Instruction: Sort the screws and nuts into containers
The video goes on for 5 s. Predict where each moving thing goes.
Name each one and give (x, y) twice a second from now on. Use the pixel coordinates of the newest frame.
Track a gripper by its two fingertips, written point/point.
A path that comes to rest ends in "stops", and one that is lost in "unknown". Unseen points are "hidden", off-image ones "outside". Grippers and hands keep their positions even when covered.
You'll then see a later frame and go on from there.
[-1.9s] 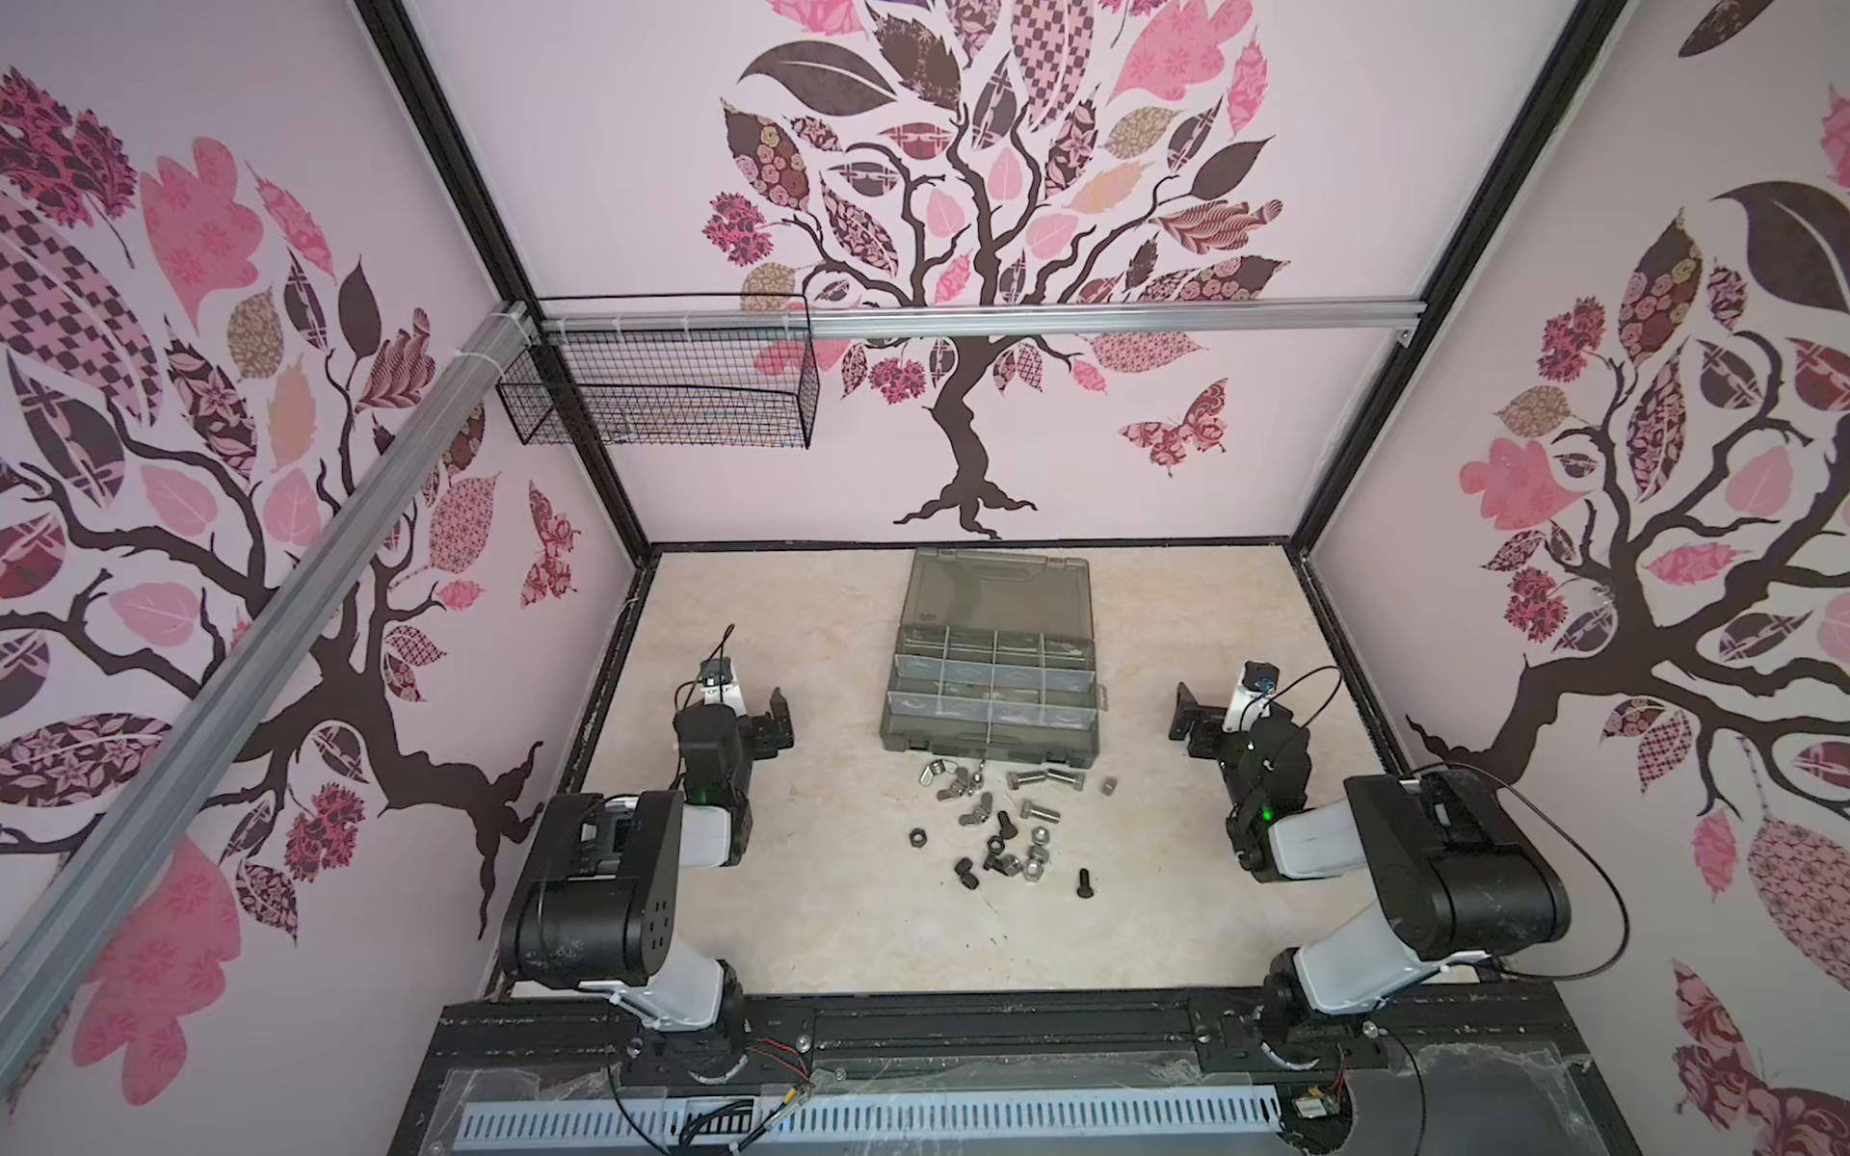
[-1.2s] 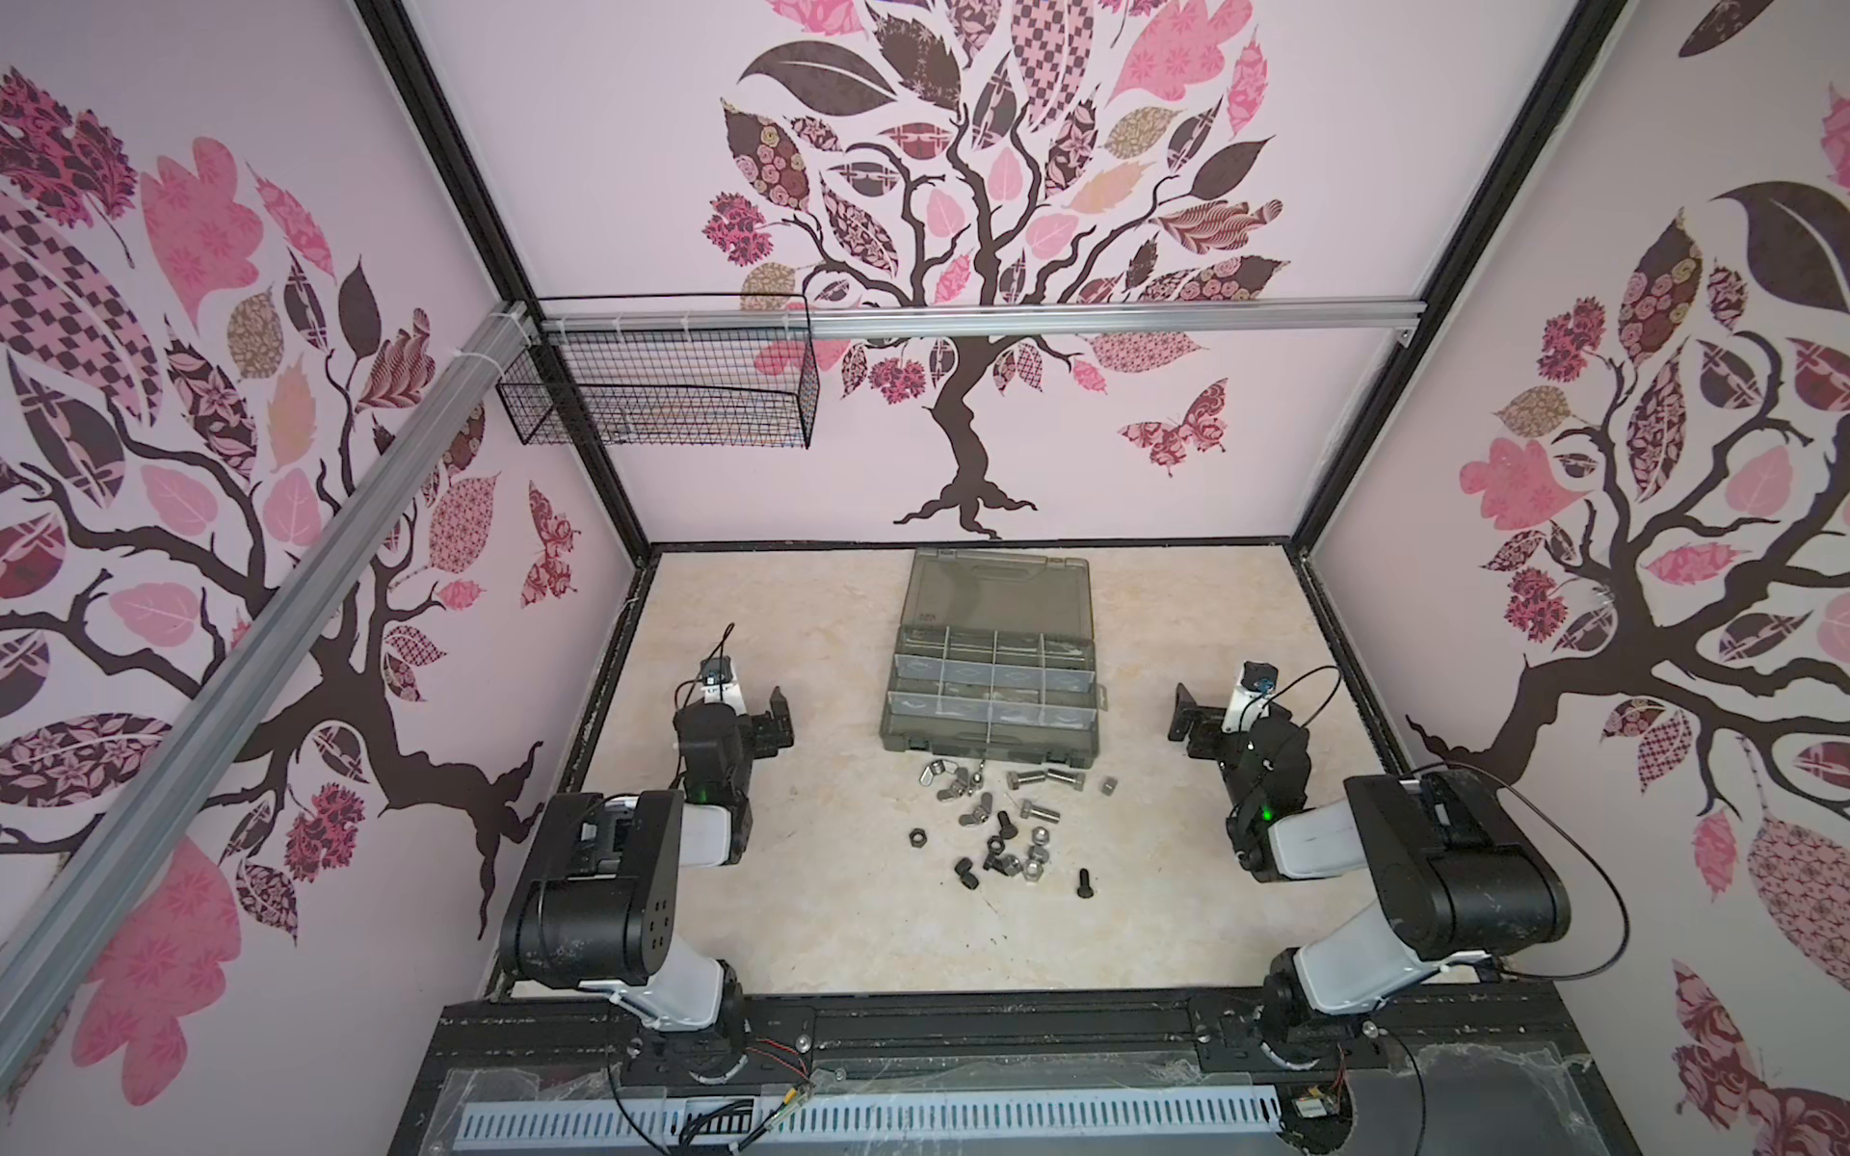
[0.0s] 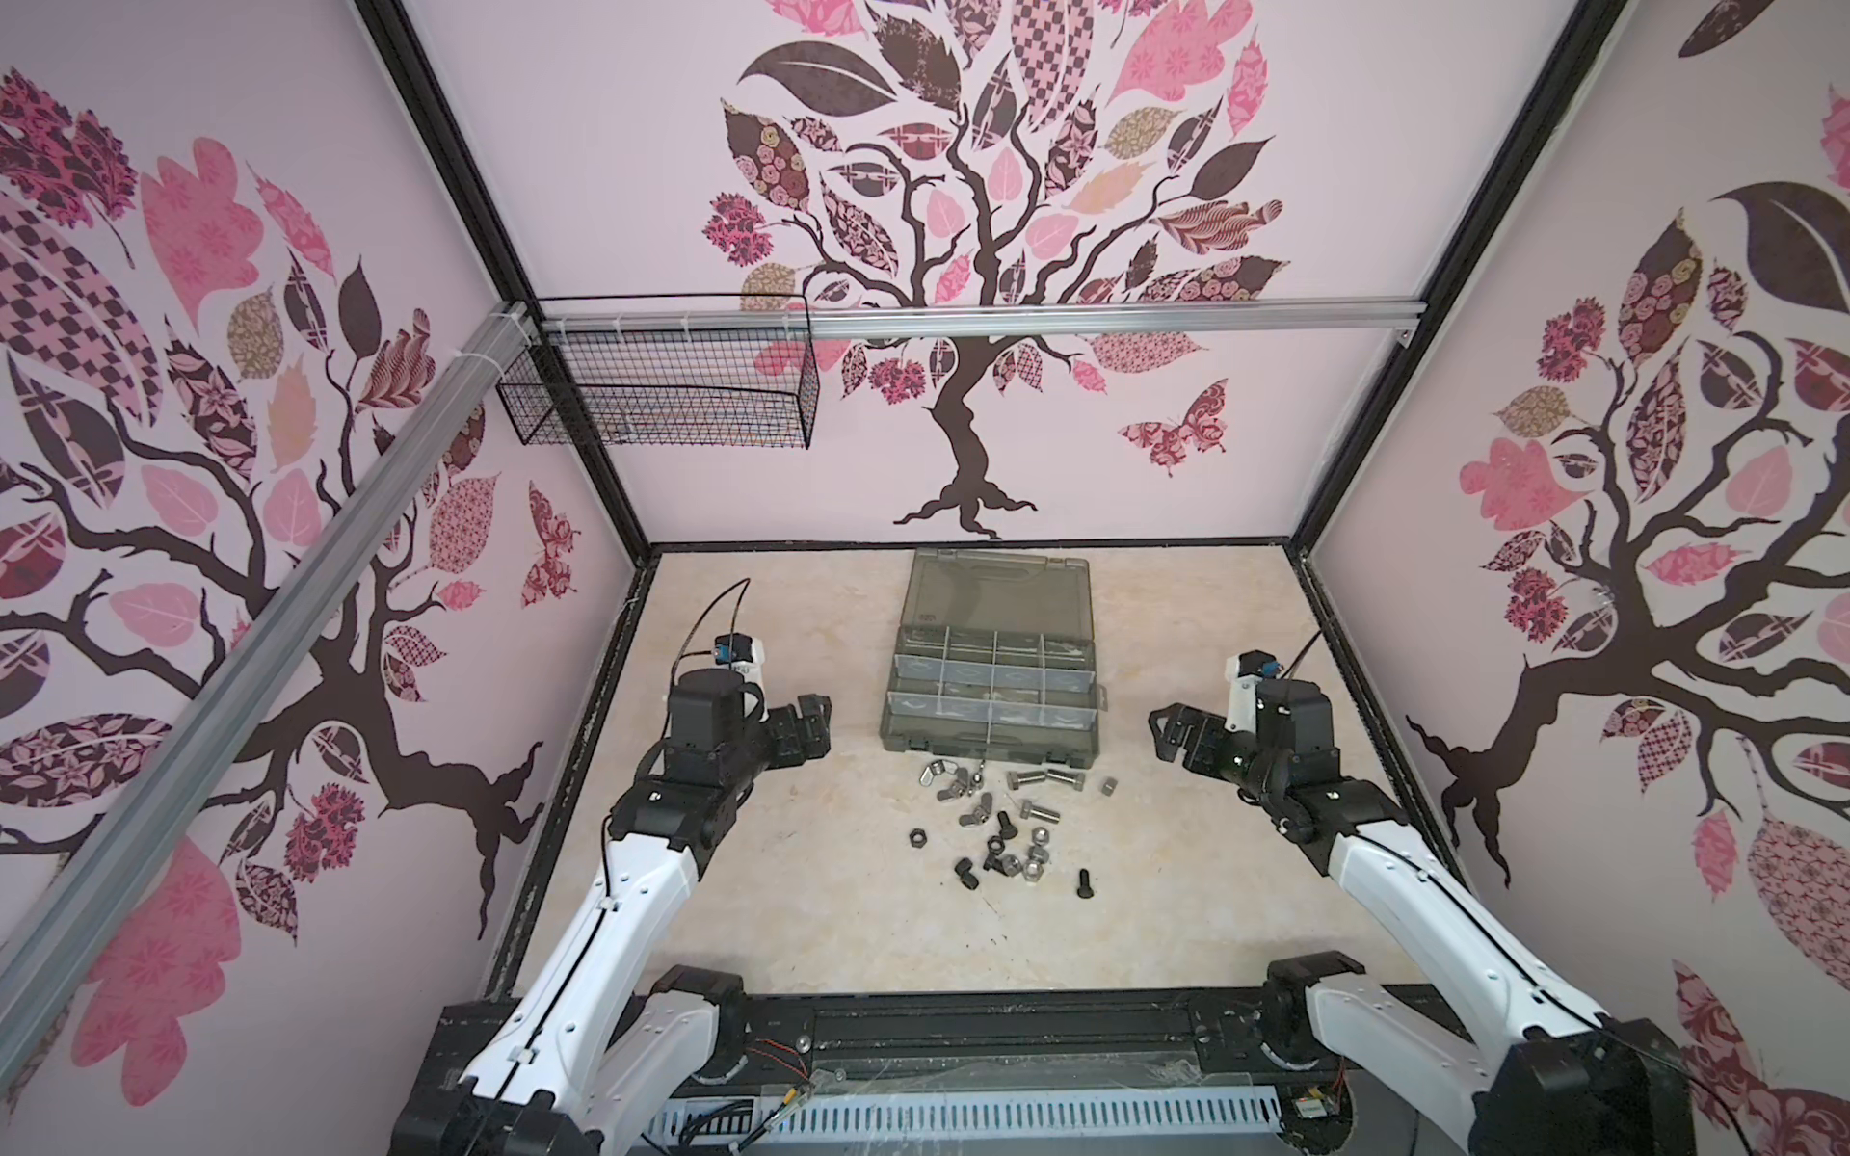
robot's left gripper: (762, 710)/(828, 701) (803, 767)/(864, 760) (834, 793)/(893, 789) (833, 796)/(891, 790) stops
robot's right gripper: (1149, 716)/(1210, 733) (1098, 792)/(1162, 799) (1104, 801)/(1168, 808) (1097, 787)/(1147, 791) (1101, 785)/(1136, 788) (1102, 783)/(1127, 786) (1110, 783)/(1118, 784) (1110, 761)/(1119, 761) (1095, 705)/(1104, 706) (1065, 713)/(1074, 713) (1054, 723)/(1076, 724)

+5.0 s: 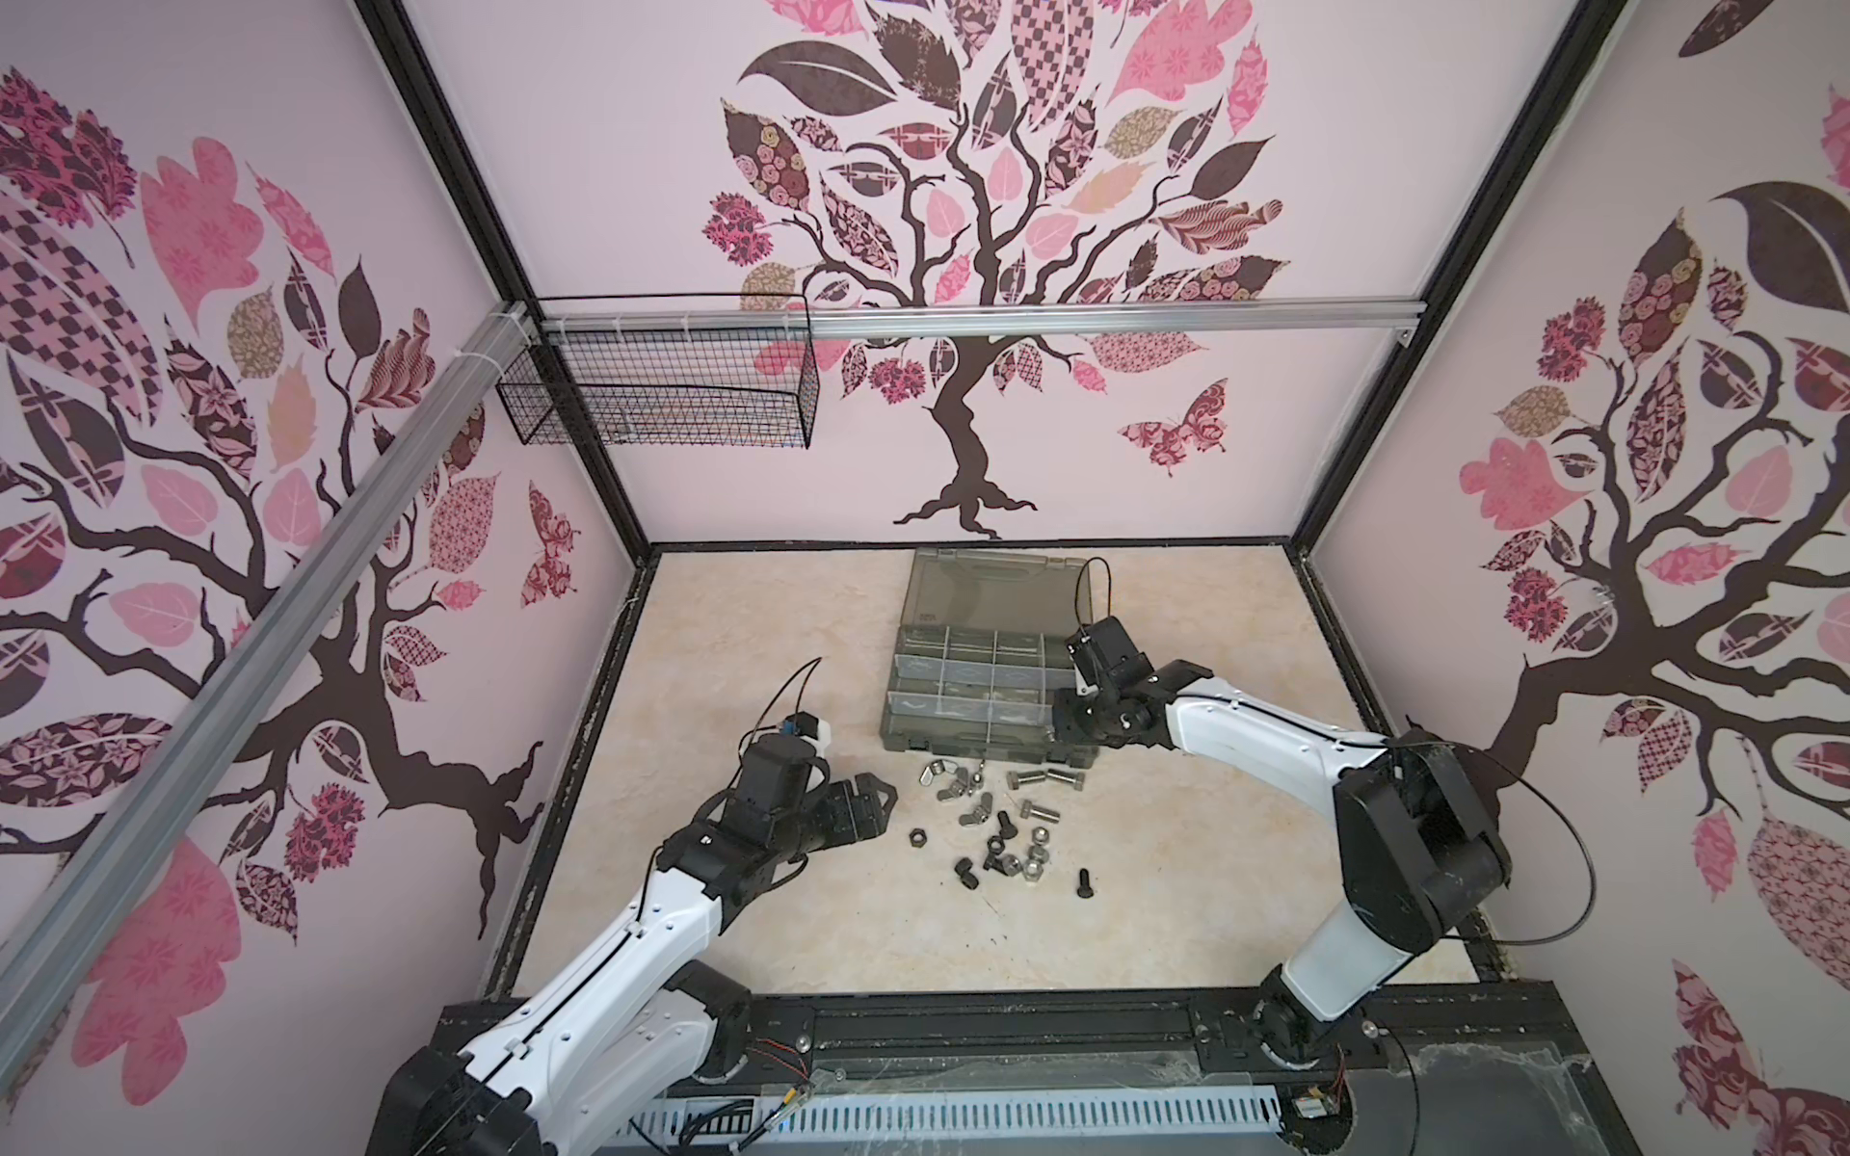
robot's left gripper: (842, 807)/(895, 794) (846, 811)/(894, 800) (860, 815)/(902, 809) (882, 816)/(924, 814) (879, 810)/(921, 808) (871, 823)/(913, 819) stops
robot's right gripper: (1054, 723)/(1076, 724) (1062, 719)/(1087, 719) (1093, 775)/(1118, 775) (1101, 807)/(1125, 808) (1081, 829)/(1104, 827) (1049, 833)/(1073, 829) (1043, 829)/(1066, 823) (1034, 851)/(1053, 844) stops

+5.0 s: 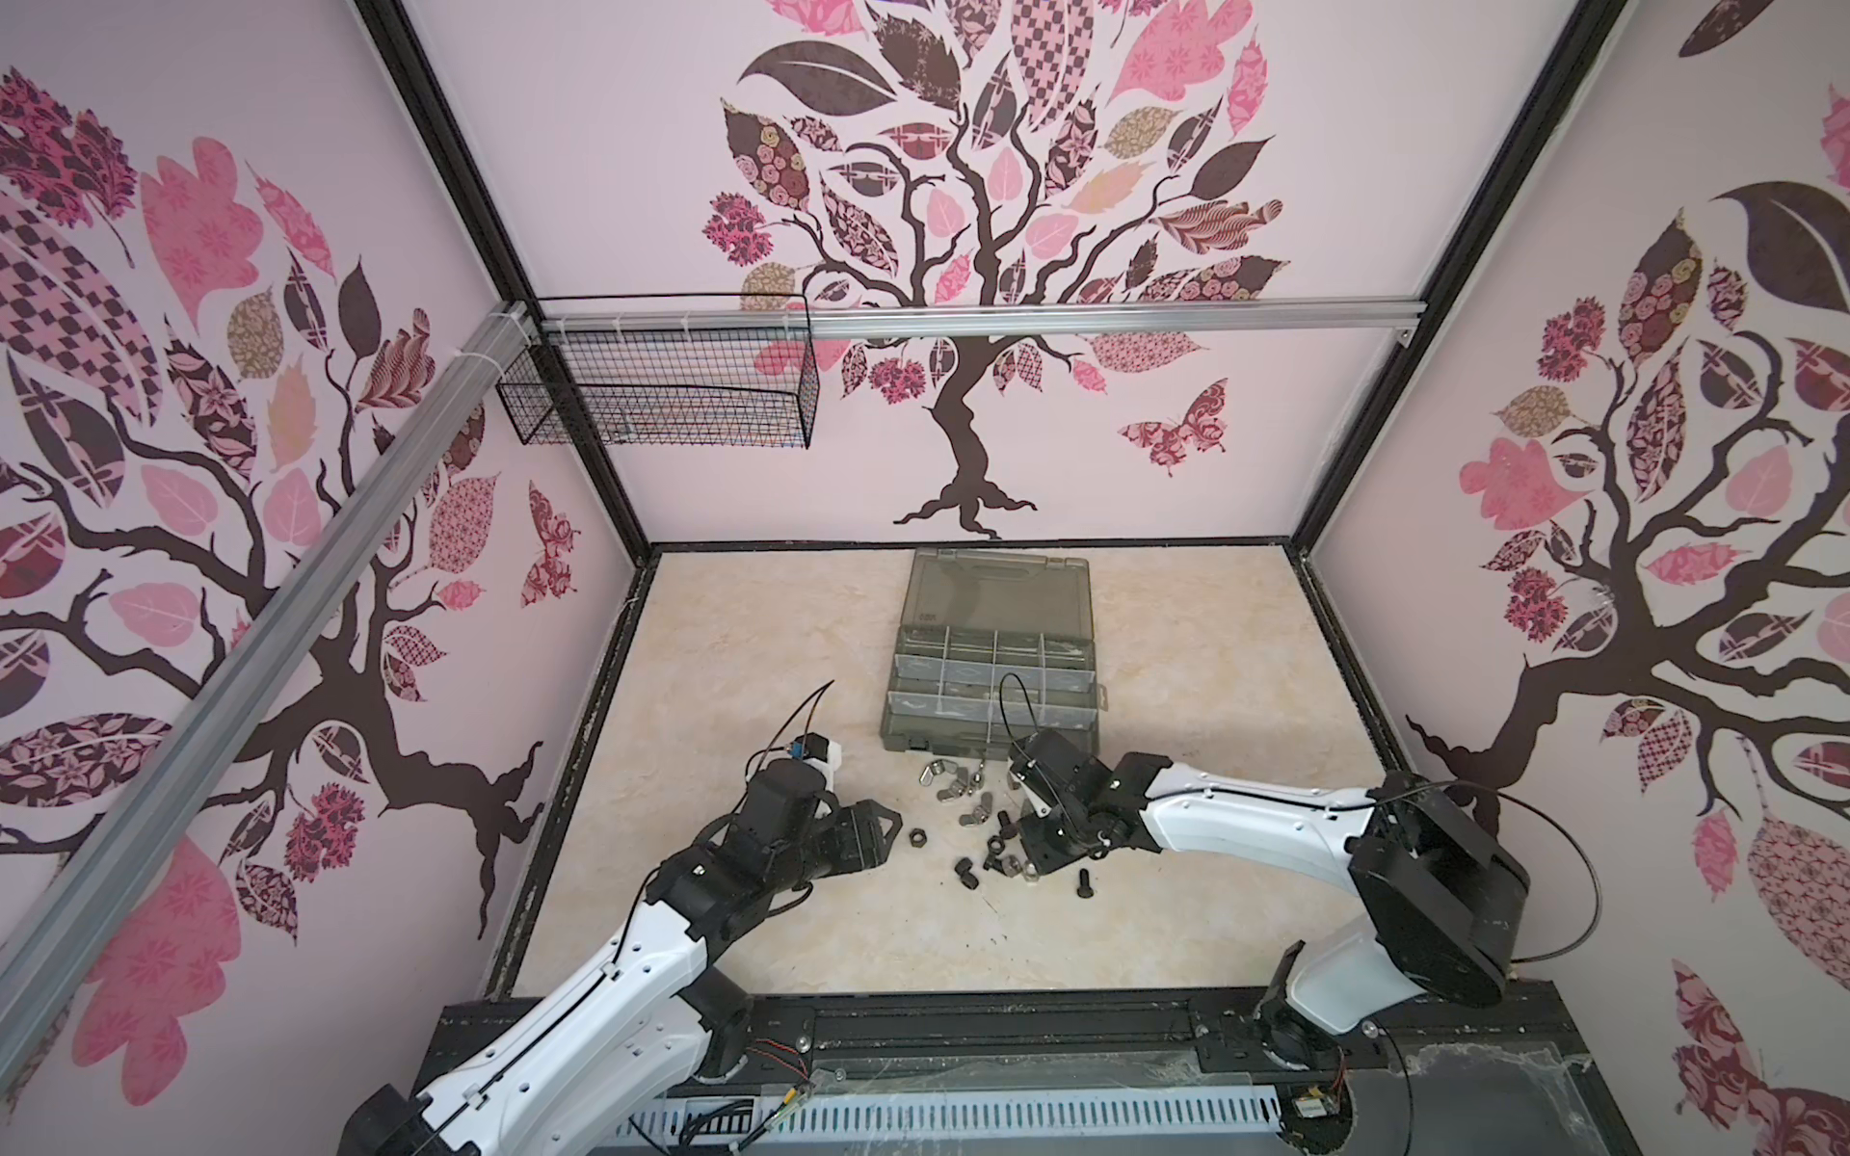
robot's left gripper: (860, 830)/(900, 822) (861, 828)/(901, 821) (863, 831)/(903, 824) (864, 831)/(904, 824) (872, 823)/(911, 818) (898, 836)/(937, 839) (930, 850)/(965, 857) (963, 859)/(993, 866) (988, 865)/(1017, 872) (998, 868)/(1026, 874) (1015, 860)/(1040, 865)
robot's right gripper: (1031, 849)/(1039, 845) (1032, 728)/(1041, 726) (1046, 720)/(1054, 719) (1039, 723)/(1060, 719) (1068, 756)/(1090, 752) (1090, 800)/(1111, 797) (1091, 817)/(1112, 815) (1096, 829)/(1118, 828) stops

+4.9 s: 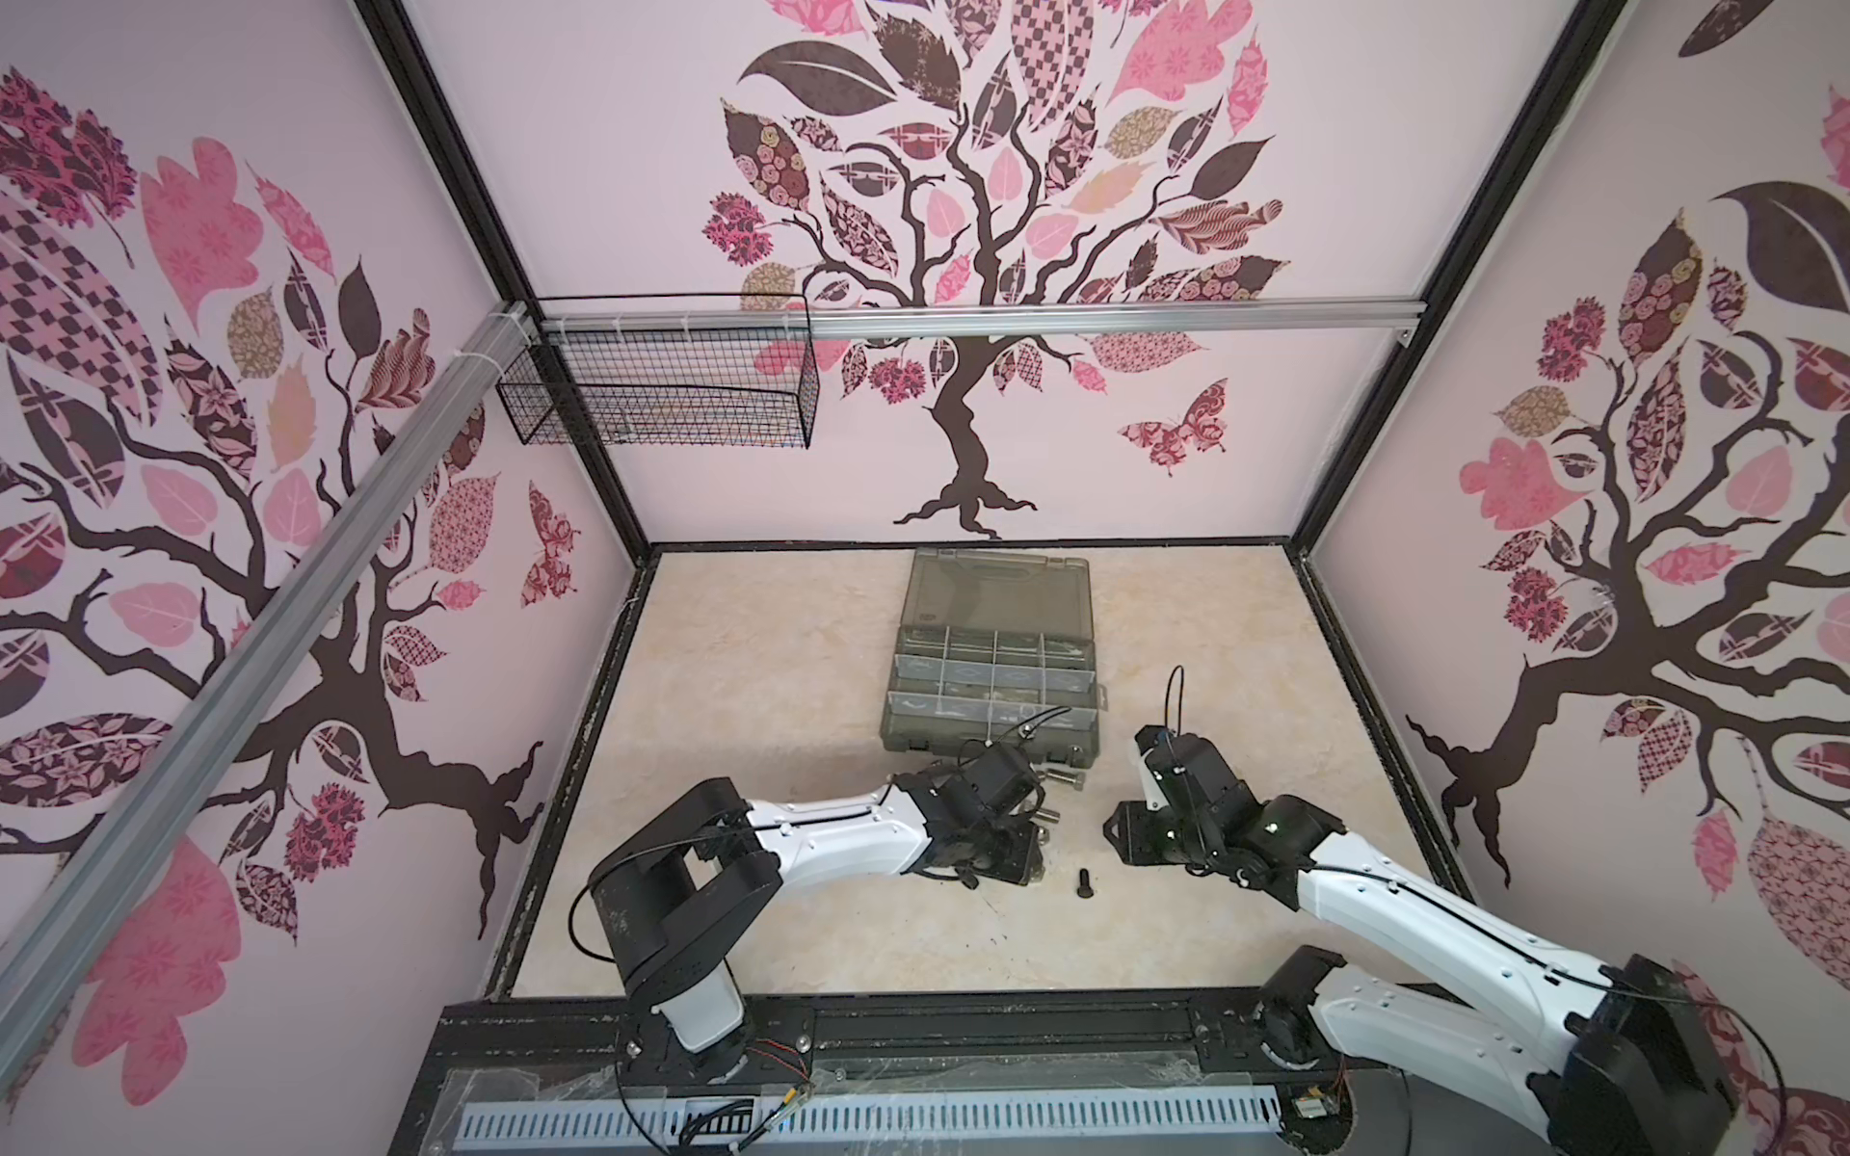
robot's left gripper: (1015, 859)/(1041, 864) (1007, 855)/(1031, 862) (1013, 858)/(1033, 865) (1017, 859)/(1030, 864) (1019, 857)/(1027, 860) (1038, 814)/(1045, 817) (1025, 723)/(1033, 725) (1027, 717)/(1034, 718) (1028, 711)/(1041, 713) (1026, 702)/(1042, 705) (996, 729)/(1012, 732)

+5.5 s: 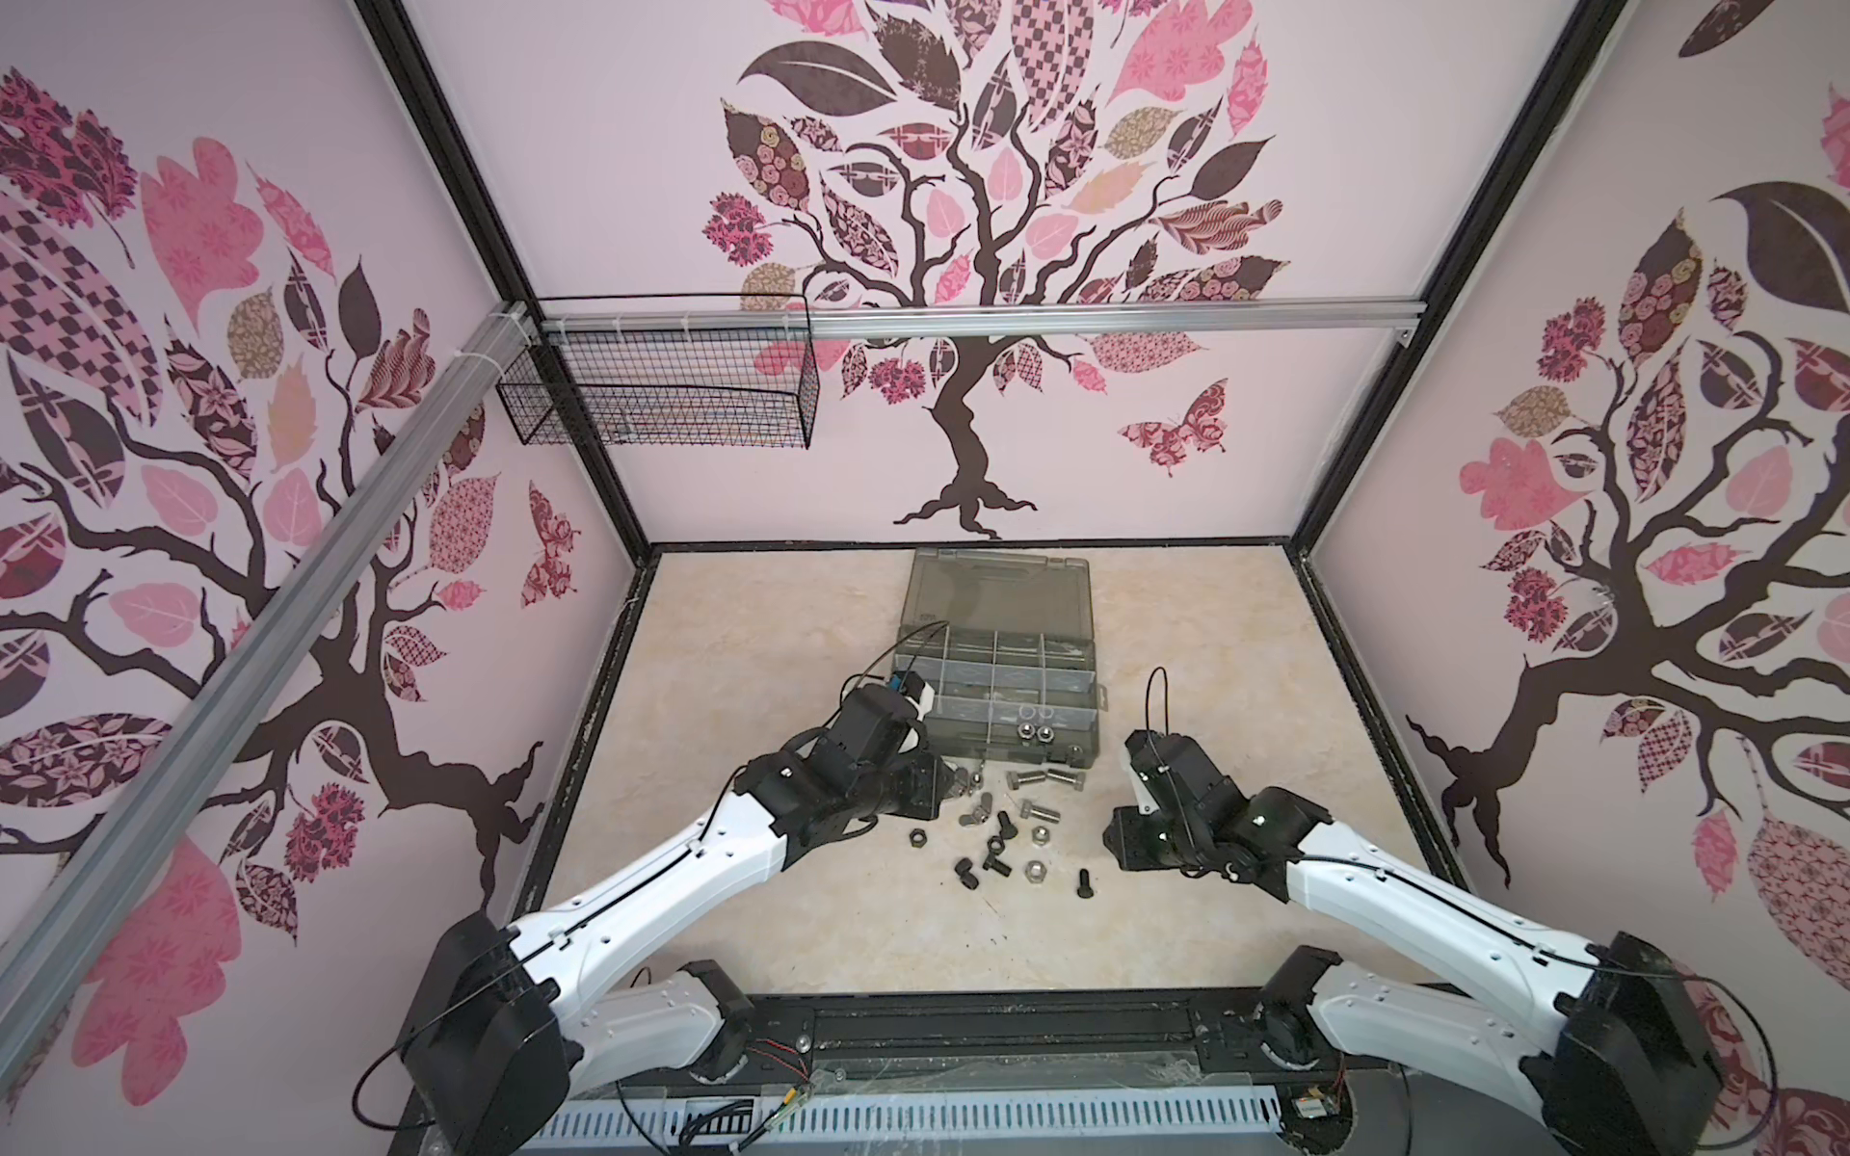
robot's left gripper: (936, 775)/(953, 777) (883, 811)/(900, 811) (871, 838)/(888, 837) (868, 847)/(884, 845) (865, 853)/(881, 851) (863, 857)/(879, 854) stops
robot's right gripper: (1103, 841)/(1119, 840) (1082, 860)/(1100, 858) (1052, 862)/(1075, 857) (1029, 867)/(1054, 859) (1027, 870)/(1051, 860) (1022, 872)/(1046, 861) (1024, 880)/(1046, 869) (1030, 880)/(1045, 871) (1007, 797)/(1023, 791) (1013, 730)/(1029, 724) (1003, 739)/(1028, 730)

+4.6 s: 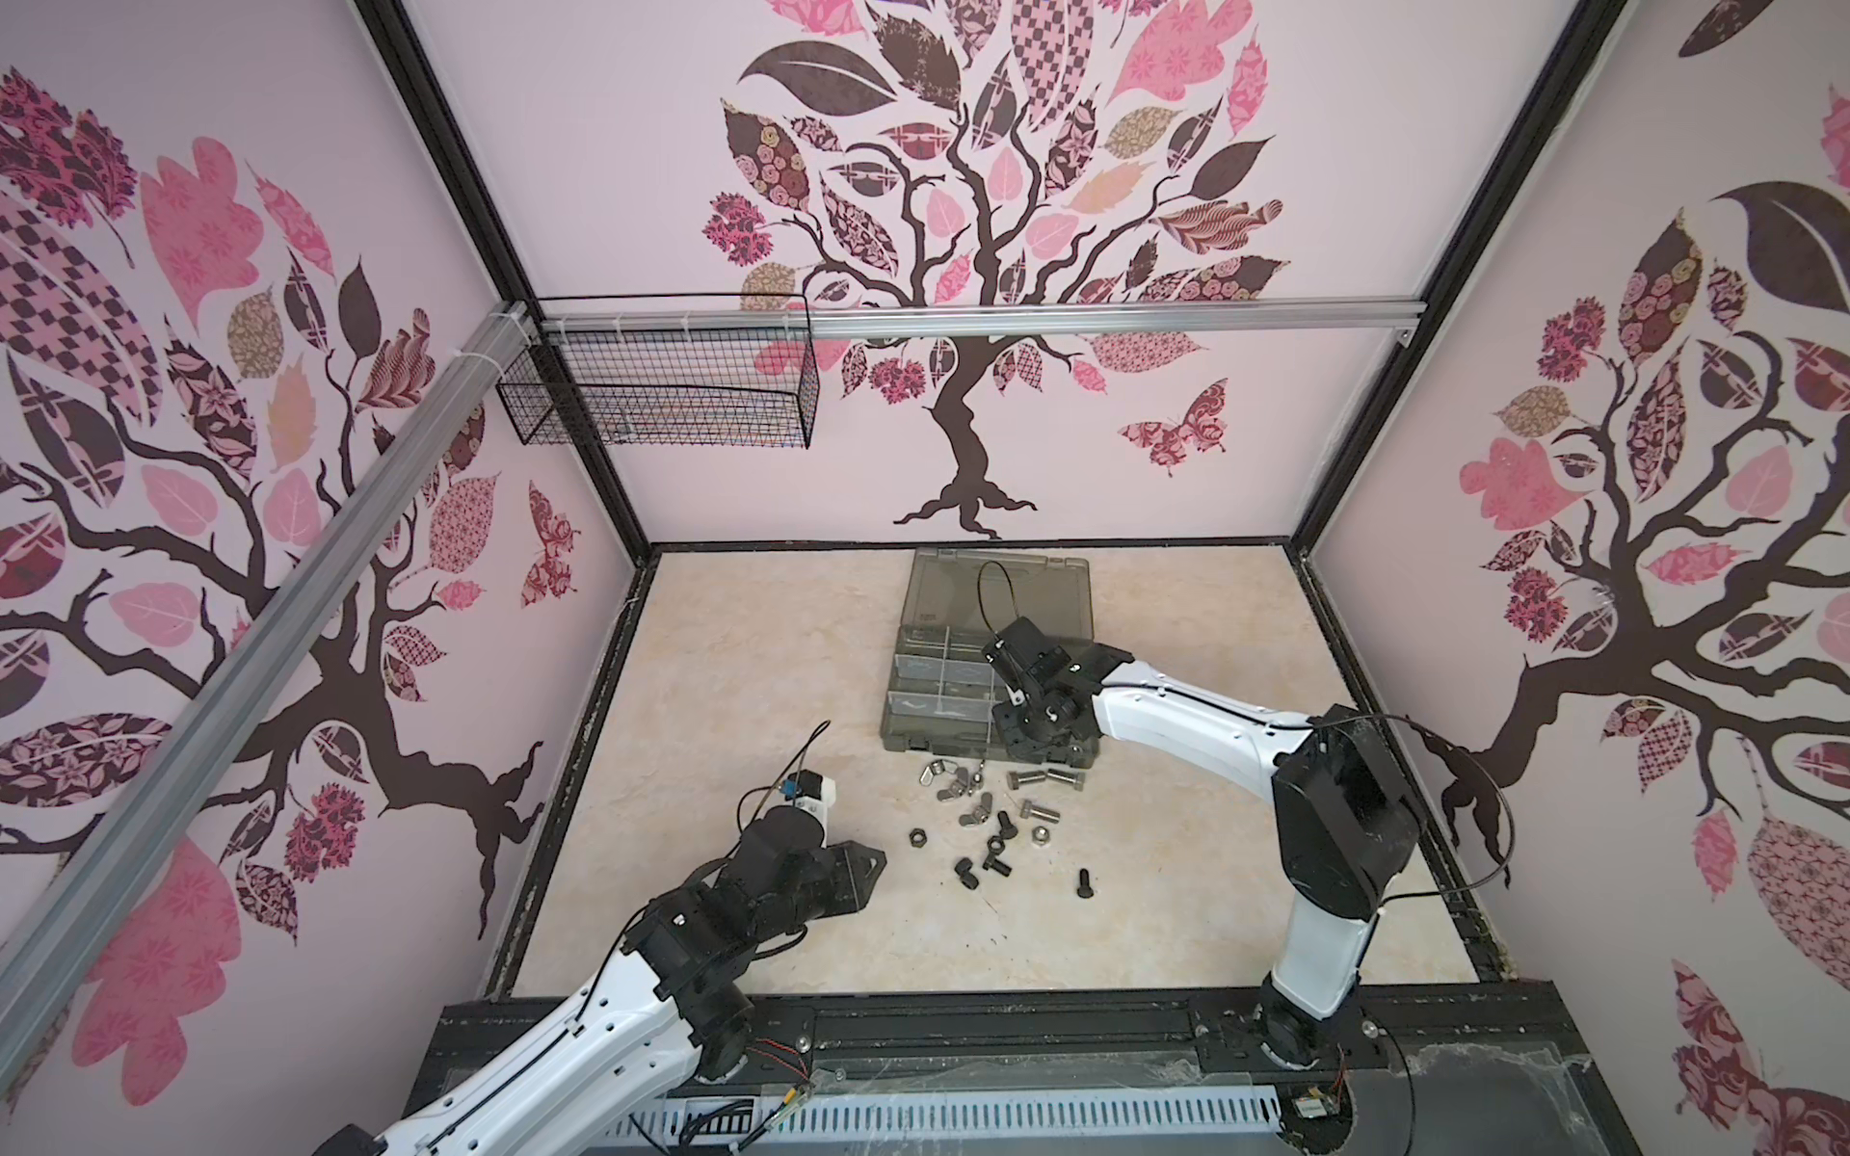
robot's right gripper: (1013, 733)/(1029, 728) (1000, 737)/(1027, 728) (1014, 754)/(1041, 744) (1050, 800)/(1078, 791) (1054, 838)/(1083, 829) (1040, 842)/(1069, 834) (1033, 850)/(1062, 841) (1032, 851)/(1060, 841) (1024, 840)/(1044, 833) (1027, 837)/(1041, 832) (1019, 713)/(1034, 710)

